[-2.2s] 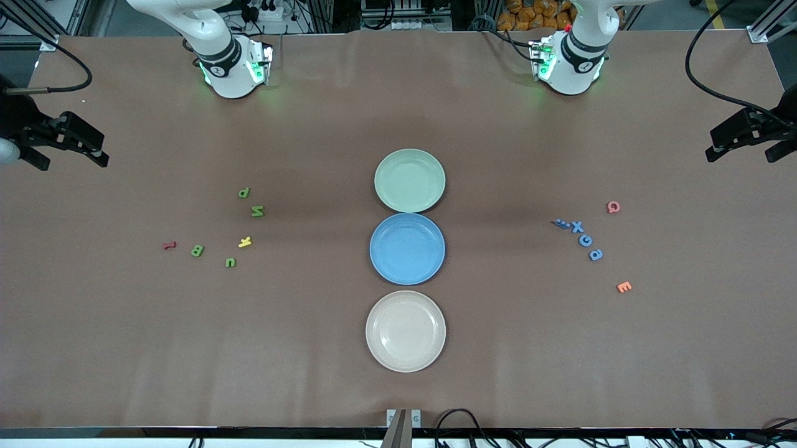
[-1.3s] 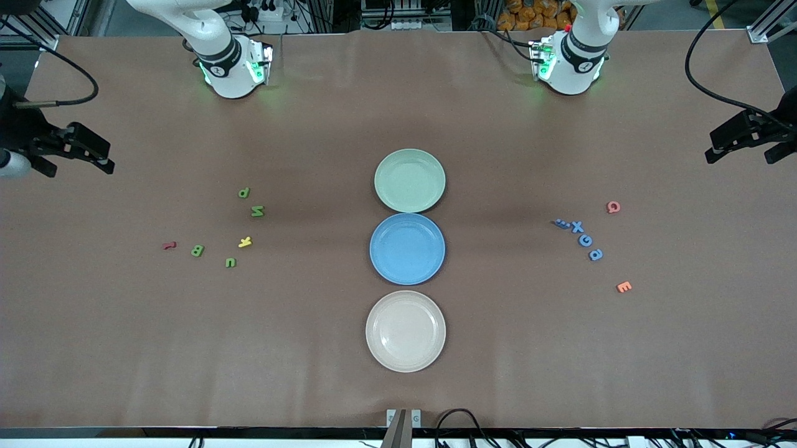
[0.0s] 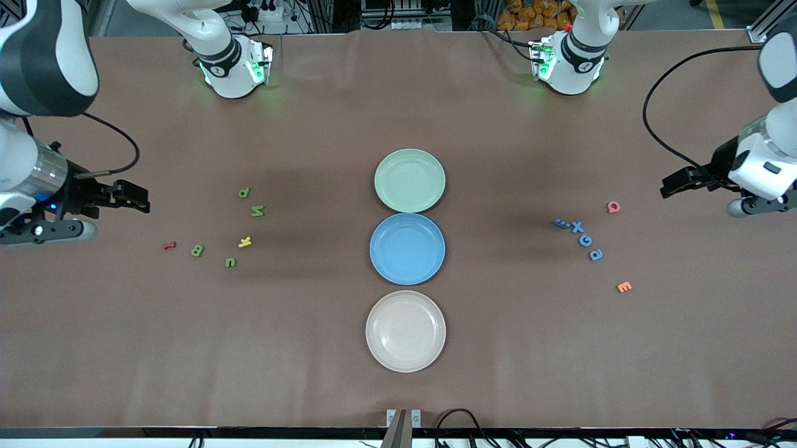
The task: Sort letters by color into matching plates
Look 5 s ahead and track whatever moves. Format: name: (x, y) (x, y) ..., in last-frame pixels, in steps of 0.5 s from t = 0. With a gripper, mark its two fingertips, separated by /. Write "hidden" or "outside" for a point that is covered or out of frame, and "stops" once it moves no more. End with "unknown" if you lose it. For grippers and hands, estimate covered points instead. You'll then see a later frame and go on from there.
robot's left gripper: (665, 194)/(707, 187) (641, 195)/(677, 184) (627, 206)/(658, 191) (600, 228)/(627, 208) (590, 242)/(615, 223) (585, 245)/(609, 226) (577, 248)/(599, 229) (576, 247)/(595, 230) (581, 244)/(590, 237) (584, 250)/(593, 243) (578, 259)/(587, 251)
robot's right gripper: (101, 213)/(147, 208) (135, 227)/(175, 223) (167, 241)/(204, 236) (197, 247)/(228, 243) (213, 251)/(241, 248) (217, 259)/(242, 256) (219, 262)/(241, 259) (219, 262)/(239, 260) (220, 262)/(239, 260) (226, 263)/(234, 262) (225, 266)/(234, 265)

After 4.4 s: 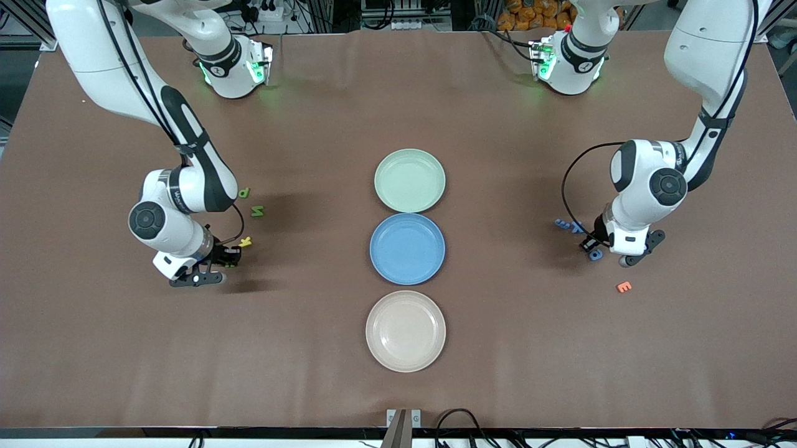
robot's left gripper: (584, 248)/(592, 241) (581, 258)/(589, 250) (561, 260)/(570, 251) (527, 261)/(535, 252) (484, 260)/(492, 250) (450, 264)/(459, 255) (427, 263)/(436, 255) (406, 251)/(429, 234) (436, 265)/(462, 244) (465, 260)/(491, 237) (486, 256)/(511, 231)
robot's right gripper: (226, 262)/(234, 262) (225, 266)/(233, 265) (248, 258)/(257, 256) (300, 241)/(309, 238) (335, 221)/(344, 218) (356, 206)/(364, 202) (379, 198)/(388, 195) (394, 191)/(402, 188) (391, 189)/(407, 184) (386, 192)/(406, 186) (350, 197)/(374, 194)

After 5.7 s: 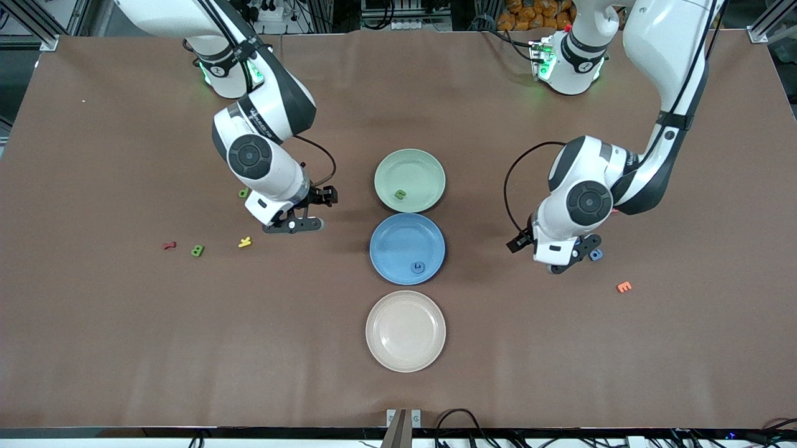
robot's left gripper: (516, 244)/(543, 223) (545, 228)/(572, 209) (560, 231)/(582, 207) (559, 237)/(573, 211) (559, 236)/(571, 211) (554, 238)/(566, 214) (555, 233)/(560, 222) (557, 230)/(559, 227) (565, 239)/(566, 237) (543, 248)/(545, 245) (512, 262)/(515, 260)
robot's right gripper: (301, 205)/(330, 203) (285, 197)/(315, 196) (261, 191)/(292, 189) (250, 189)/(280, 187) (242, 196)/(271, 194) (243, 199)/(270, 197) (245, 201)/(270, 200) (247, 209)/(271, 208) stops

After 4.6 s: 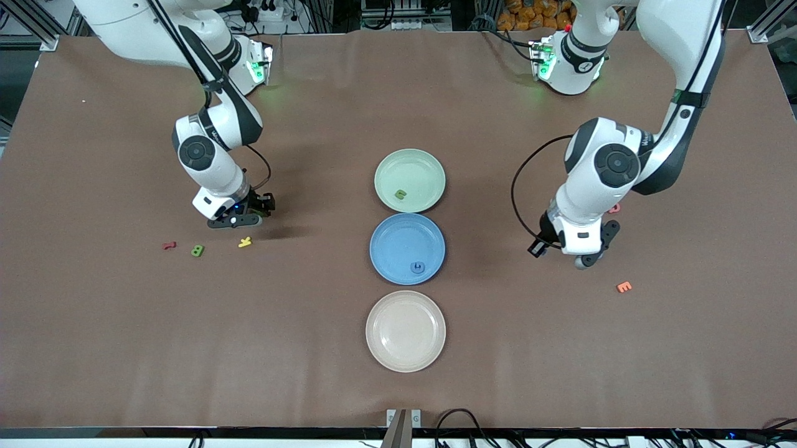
robot's left gripper: (536, 250)/(538, 247) (509, 264)/(511, 262) (476, 269)/(478, 266) (441, 267)/(443, 264) (408, 253)/(417, 247) (421, 250)/(447, 231) (474, 261)/(503, 242) (533, 255)/(569, 242) (540, 241)/(574, 229) (542, 233)/(573, 222) (561, 234)/(591, 222)
robot's right gripper: (245, 215)/(268, 213) (247, 215)/(268, 213) (251, 216)/(267, 214) (254, 216)/(265, 215) (254, 216)/(265, 215) (261, 215)/(273, 213) (282, 211)/(293, 210) (309, 203)/(321, 203) (352, 192)/(363, 193) (385, 186)/(397, 188) (402, 180)/(413, 182)

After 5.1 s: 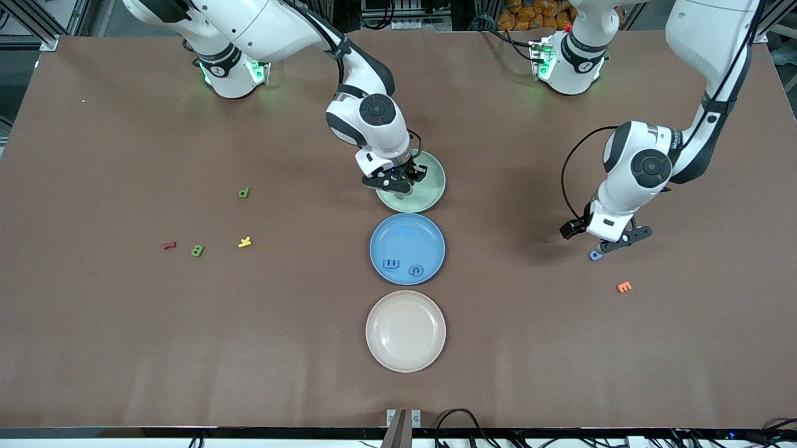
robot's left gripper: (568, 237)/(597, 225) (563, 239)/(591, 228) (561, 235)/(590, 226) (562, 231)/(591, 222) (569, 230)/(598, 223) (574, 231)/(594, 225) (576, 231)/(587, 227) (575, 238)/(585, 235) (563, 249)/(573, 245) (536, 256)/(545, 251) (512, 266)/(520, 260)
robot's right gripper: (401, 180)/(413, 182) (395, 180)/(416, 184) (375, 184)/(391, 188) (339, 192)/(352, 195) (288, 207)/(302, 212) (234, 223)/(248, 231) (194, 235)/(209, 244) (195, 241)/(210, 248) stops

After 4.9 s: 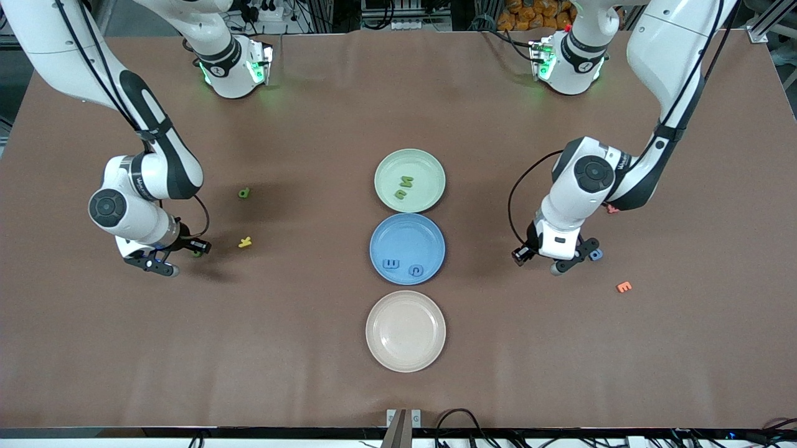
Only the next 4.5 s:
green letter B: (197, 250) (197, 250) (197, 250) (197, 252) (205, 254) (221, 257) (240, 256) (259, 254) (290, 246) (321, 238)
robot's left gripper: (519, 263)/(528, 257) (479, 265)/(487, 259) (436, 253)/(445, 248) (417, 256)/(433, 247) (441, 265)/(469, 249) (491, 281)/(517, 263) (549, 284)/(575, 263) (570, 272)/(595, 252) (579, 264)/(602, 243) (578, 259)/(602, 242)
robot's right gripper: (192, 245)/(207, 249) (192, 245)/(207, 249) (193, 246)/(203, 249) (194, 248)/(201, 250) (202, 251)/(209, 253) (215, 255)/(224, 256) (232, 256)/(241, 257) (255, 253)/(264, 254) (285, 247)/(293, 249) (317, 236)/(326, 238)

